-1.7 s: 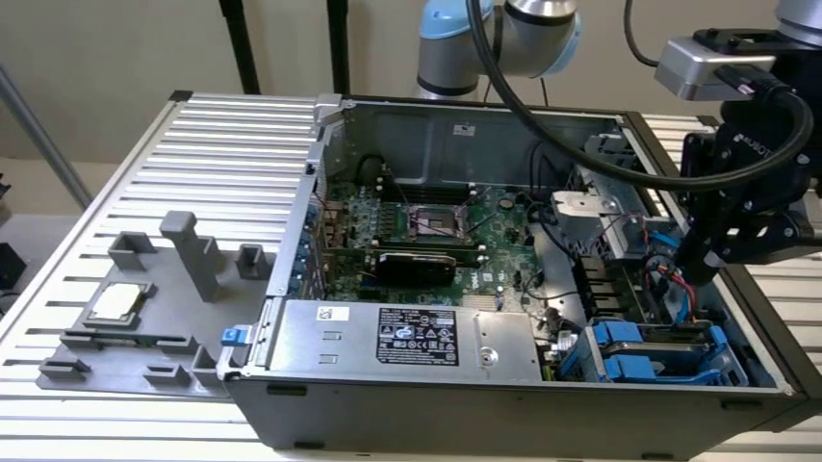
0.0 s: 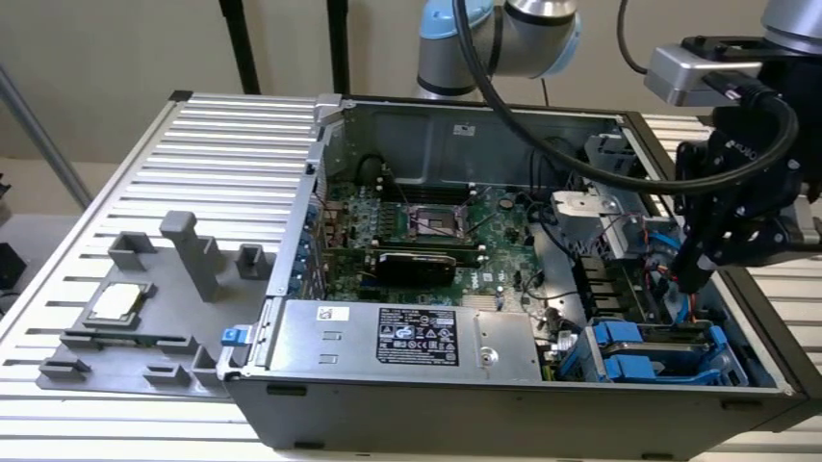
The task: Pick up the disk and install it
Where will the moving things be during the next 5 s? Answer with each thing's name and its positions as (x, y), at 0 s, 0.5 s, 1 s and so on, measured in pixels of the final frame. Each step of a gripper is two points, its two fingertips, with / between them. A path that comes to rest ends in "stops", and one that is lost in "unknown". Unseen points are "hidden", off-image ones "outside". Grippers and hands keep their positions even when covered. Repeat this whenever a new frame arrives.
gripper: (694, 274)/(694, 274) (686, 278)/(686, 278) (684, 290)/(684, 290) (682, 301)/(682, 301) (683, 309)/(683, 309) (683, 311)/(683, 311) (682, 313)/(682, 313) (679, 316)/(679, 316) (676, 318)/(676, 318) stops

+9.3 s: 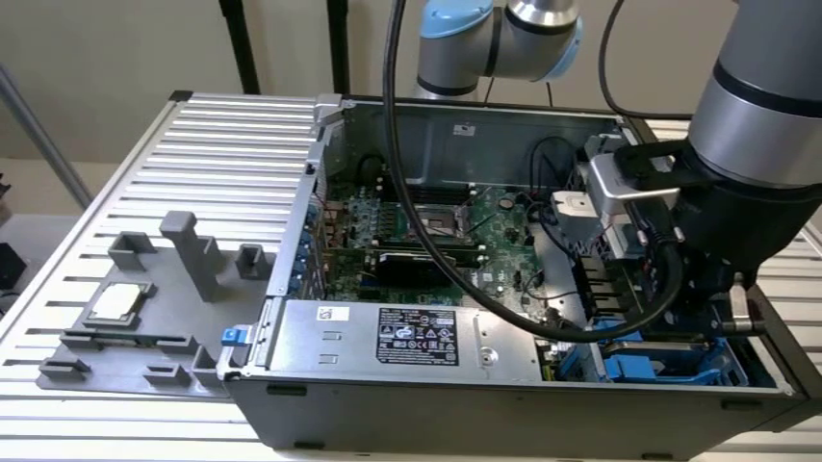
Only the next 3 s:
gripper: (669, 317)/(669, 317) (667, 319)/(667, 319) (653, 272)/(693, 355) (655, 266)/(697, 350) (648, 263)/(689, 347) (640, 262)/(680, 347) (640, 262)/(680, 346)

